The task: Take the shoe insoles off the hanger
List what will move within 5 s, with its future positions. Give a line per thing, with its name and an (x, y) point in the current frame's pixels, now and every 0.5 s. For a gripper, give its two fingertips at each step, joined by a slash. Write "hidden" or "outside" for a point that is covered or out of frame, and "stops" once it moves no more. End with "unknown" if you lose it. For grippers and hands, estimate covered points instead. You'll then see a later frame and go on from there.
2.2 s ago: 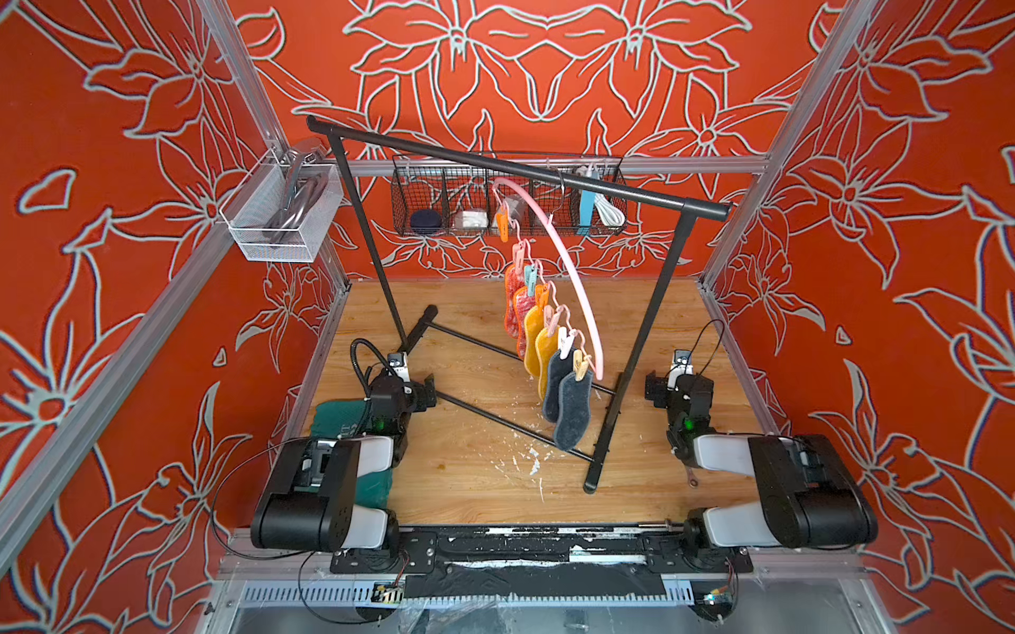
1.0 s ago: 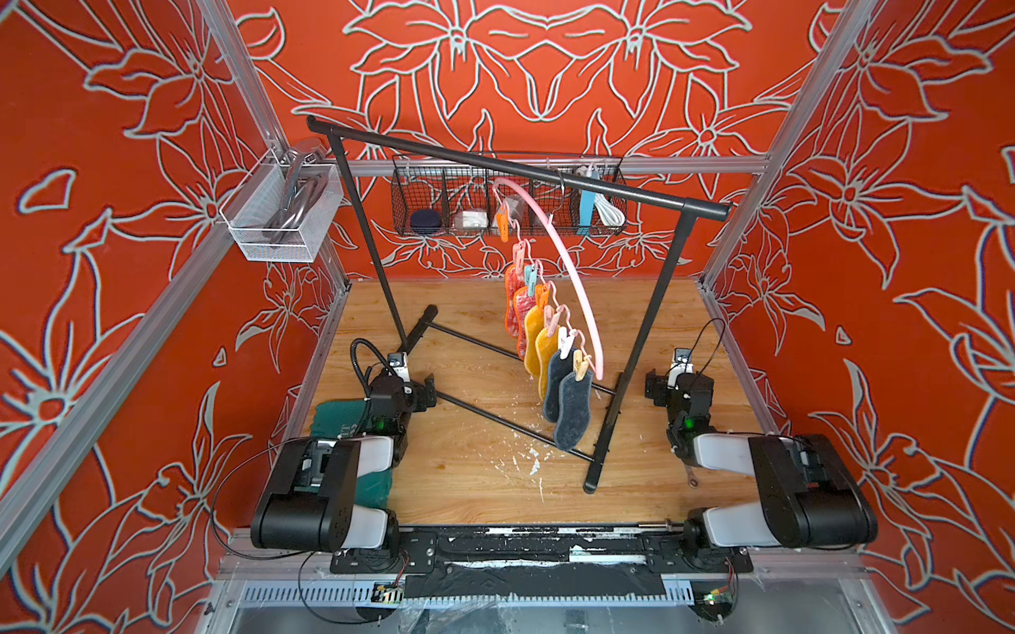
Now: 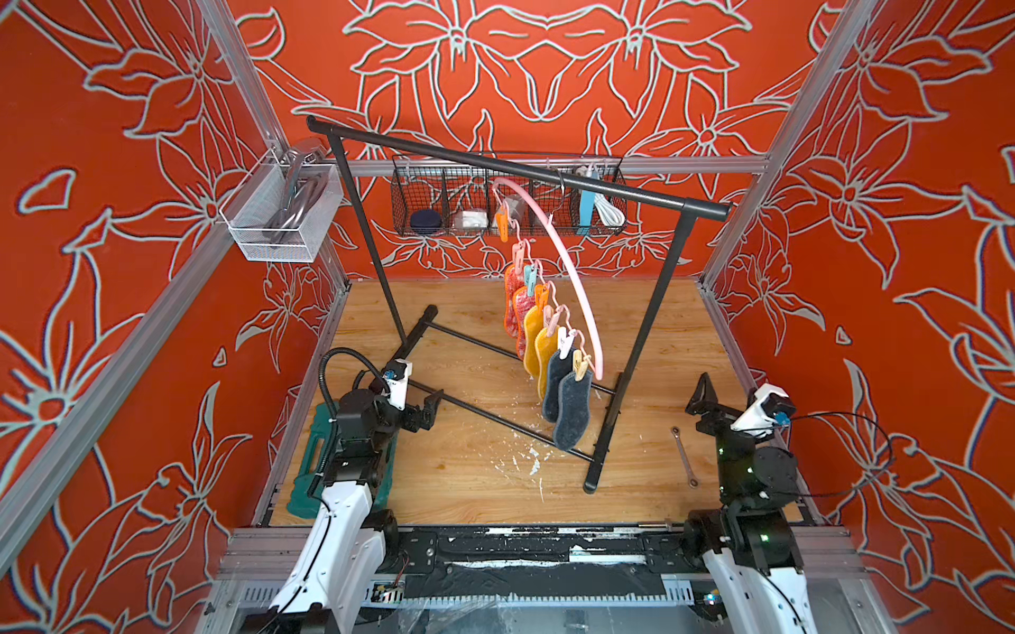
black clothes rack: (511, 295) (511, 295) (511, 295) (511, 295) (506, 288) (499, 276) (495, 269) stops
pink clip hanger: (552, 269) (552, 269) (552, 269) (552, 269) (549, 262) (544, 249) stops
dark grey insole: (573, 407) (573, 407) (573, 407) (573, 407) (570, 399) (563, 384) (562, 374) (570, 377) (567, 378) (563, 375) (571, 382)
dark grey insole: (558, 384) (558, 384) (558, 384) (559, 384) (556, 375) (551, 362) (550, 353) (557, 355) (554, 355) (551, 352) (559, 358)
robot's left gripper: (401, 379)/(439, 391) (403, 394)/(439, 405) (402, 395)/(438, 405) (400, 396)/(437, 405) (397, 397)/(434, 404) (397, 398)/(434, 405) (406, 401)/(441, 412) (413, 402)/(446, 417) stops
robot's right gripper: (703, 373)/(749, 389) (648, 387)/(683, 391) (635, 409)/(657, 421) (617, 388)/(636, 396) (612, 394)/(626, 398) (605, 372)/(616, 374) (601, 358)/(616, 359) (626, 349)/(646, 353) (651, 377)/(673, 383) (631, 406)/(650, 399) (602, 416)/(616, 396)

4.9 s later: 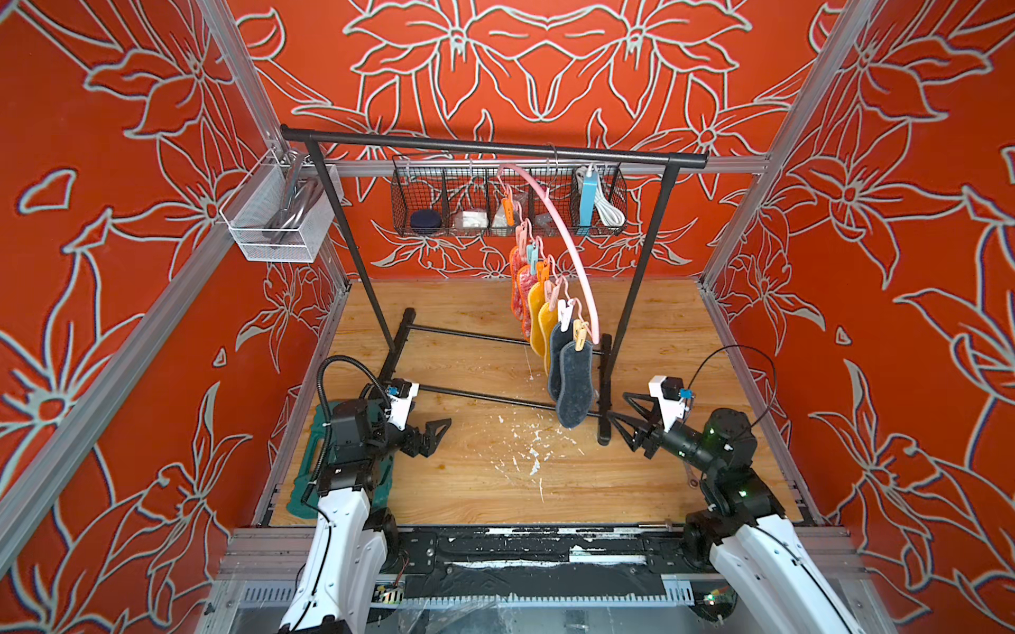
pink clip hanger: (550, 244) (542, 240) (548, 241) (546, 244) (551, 249) (546, 257) (544, 261) (545, 264) stops
dark grey insole: (576, 384) (561, 376) (570, 378) (562, 381) (551, 377) (537, 369) (518, 373) (511, 375) (521, 381) (518, 389) (511, 398)
dark grey insole: (563, 360) (550, 353) (559, 356) (553, 359) (553, 361) (550, 360) (542, 362) (543, 369) (549, 372) stops
robot's left gripper: (414, 404)/(447, 420) (413, 404)/(446, 420) (412, 404)/(445, 419) (416, 405)/(447, 422) (430, 397)/(455, 423) (458, 382)/(473, 413) (475, 392)/(484, 423) (486, 403)/(494, 434) (484, 404)/(490, 437) (488, 400)/(492, 436) (493, 430)/(493, 433)
robot's right gripper: (608, 413)/(623, 396) (590, 406)/(607, 377) (576, 385)/(586, 354) (556, 388)/(559, 373) (551, 367)/(552, 365) (545, 351)/(546, 350) (526, 351)/(527, 350) (518, 358)/(518, 357) (527, 365)/(527, 363) (522, 379)/(523, 377) (513, 378)/(514, 376)

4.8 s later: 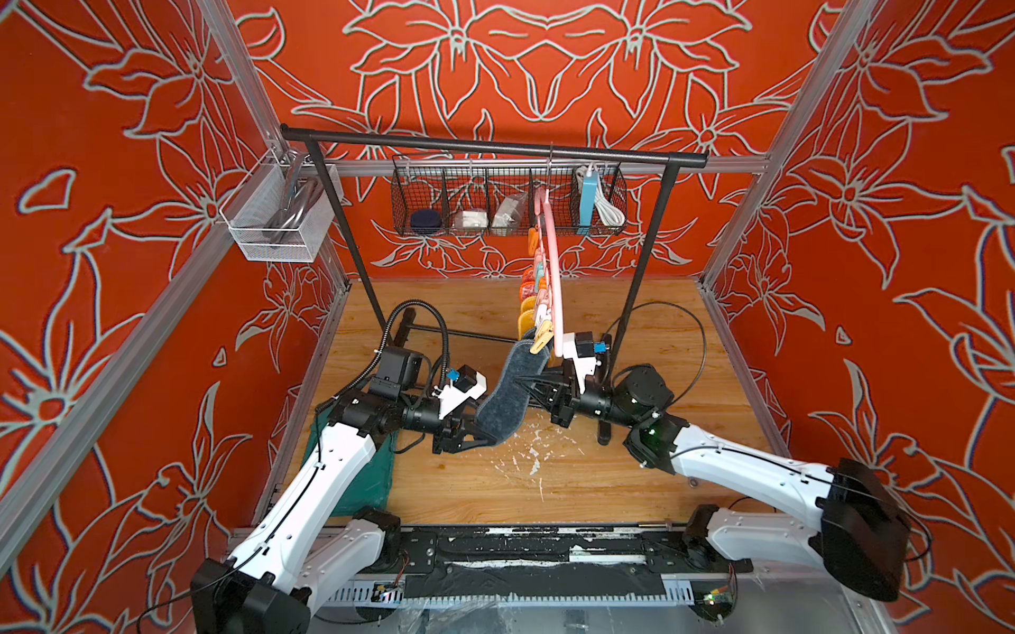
pink clip hanger: (549, 266) (555, 264) (554, 263) (551, 260) (551, 258) (554, 256) (549, 259) (540, 258) (540, 249) stops
dark grey insole: (511, 393) (512, 405) (511, 413) (512, 415) (511, 429) (505, 452) (504, 457) (507, 451) (511, 440) (509, 430) (510, 426)
dark grey insole: (542, 372) (552, 379) (555, 364) (556, 362) (547, 359) (548, 354) (545, 366) (525, 361) (516, 351) (499, 349) (502, 350)
robot's left gripper: (493, 419)/(494, 438) (492, 436)/(492, 439) (490, 440)/(490, 443) (489, 445)/(489, 448) (482, 459)/(482, 462) (473, 478)/(473, 481) (474, 478)/(474, 481) (479, 474)/(479, 477) (487, 467)/(486, 470) (489, 464)/(489, 467) (489, 453)/(489, 471)
robot's right gripper: (515, 378)/(515, 377) (526, 381)/(529, 363) (541, 366)/(549, 340) (544, 353)/(547, 338) (543, 350)/(546, 341) (547, 353)/(553, 340) (561, 399)/(574, 375) (565, 433)/(575, 401) (544, 451)/(546, 413) (505, 450)/(509, 420) (494, 434)/(494, 433)

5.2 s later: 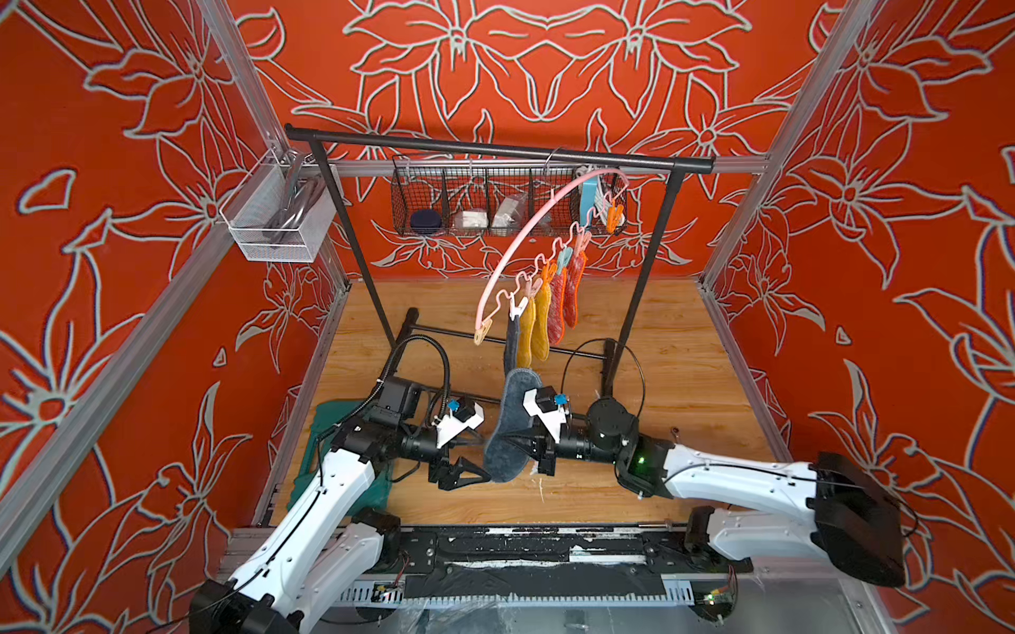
pink clip hanger: (539, 247) (539, 253) (541, 259) (547, 263) (552, 262) (561, 254) (559, 244) (556, 240) (559, 244) stops
dark grey insole: (512, 426) (565, 439) (612, 449) (633, 449) (638, 442) (646, 442) stops
dark grey insole: (512, 350) (518, 356) (527, 362) (545, 365) (549, 364) (566, 357) (573, 355) (576, 348) (575, 356) (570, 354) (565, 354)
robot's left gripper: (485, 441)/(488, 474) (448, 421)/(471, 455) (406, 402)/(440, 421) (386, 398)/(424, 410) (377, 409)/(415, 420) (380, 408)/(418, 421) (382, 411)/(419, 425) (384, 413)/(421, 428) (386, 414)/(422, 430) stops
robot's right gripper: (500, 433)/(501, 432) (570, 429)/(571, 428) (608, 436)/(609, 436) (632, 437)/(634, 437) (631, 438)/(642, 438) (640, 438)/(664, 437) (648, 417)/(681, 417) (615, 435)/(635, 440) (608, 436)/(628, 442) (598, 434)/(615, 439) (606, 420)/(618, 422)

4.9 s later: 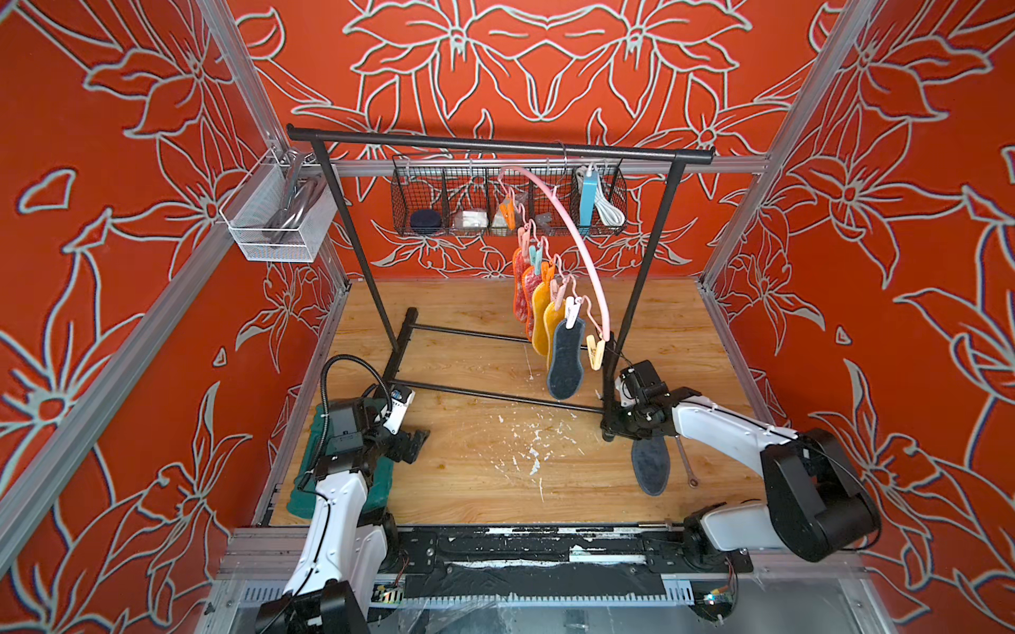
black clothes rack: (501, 266) (489, 254) stops
pink clip hanger: (561, 254) (549, 230) (541, 220) (543, 234) (536, 228) (535, 227) (533, 225) (532, 226) (532, 232) stops
dark grey insole: (566, 358) (558, 336) (538, 315) (543, 347) (528, 321) (520, 320) (516, 318) (517, 325) (519, 338) stops
robot's left gripper: (390, 414)/(425, 432) (393, 419)/(428, 439) (394, 420)/(429, 441) (396, 422)/(430, 444) (395, 421)/(430, 443) (395, 422)/(429, 443) (395, 423)/(430, 444) (395, 423)/(430, 444) (395, 423)/(430, 444) (405, 422)/(436, 451) (417, 397)/(445, 427)
robot's right gripper: (604, 425)/(616, 428) (602, 395)/(613, 397) (597, 391)/(615, 395) (606, 387)/(627, 390) (600, 391)/(618, 384) (577, 405)/(591, 382) (549, 376)/(561, 351) (525, 359)/(536, 336) (512, 348)/(513, 347) stops

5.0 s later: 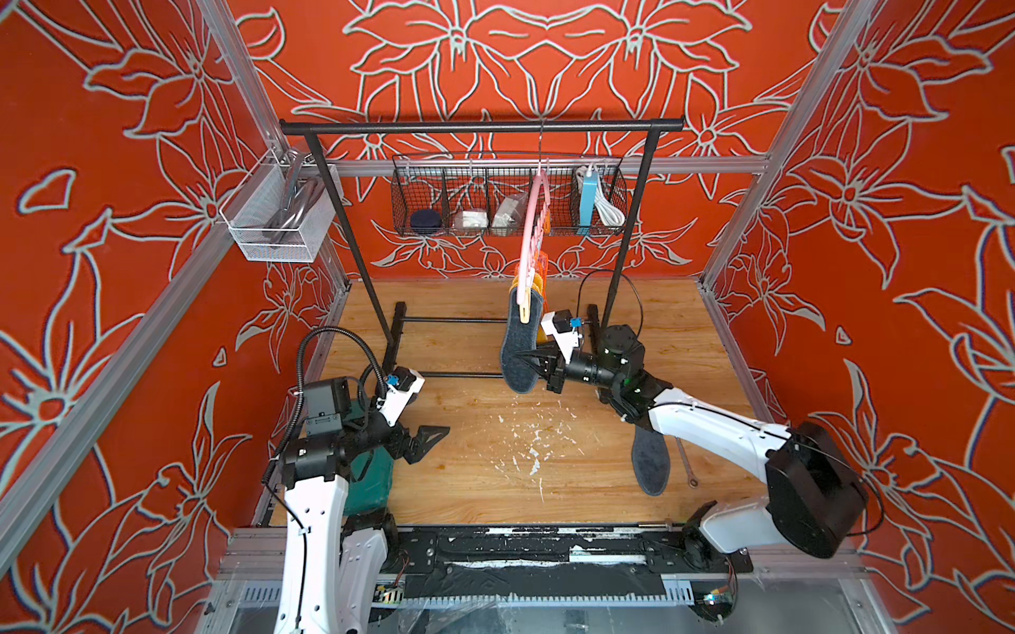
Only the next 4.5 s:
dark grey insole: (520, 342) (523, 347) (511, 355) (501, 360) (501, 369) (501, 372) (501, 374) stops
robot's left gripper: (417, 397)/(445, 427) (461, 398)/(473, 436) (486, 394)/(491, 428) (499, 407)/(500, 423) (498, 423)/(498, 425) stops
robot's right gripper: (515, 355)/(516, 354) (519, 361)/(519, 360) (503, 373)/(503, 371) (494, 374)/(494, 373) (502, 381)/(507, 367) (519, 366)/(527, 348) (546, 339)/(555, 320) (531, 308)/(536, 292) (525, 291)/(524, 279) (518, 292)/(516, 286)

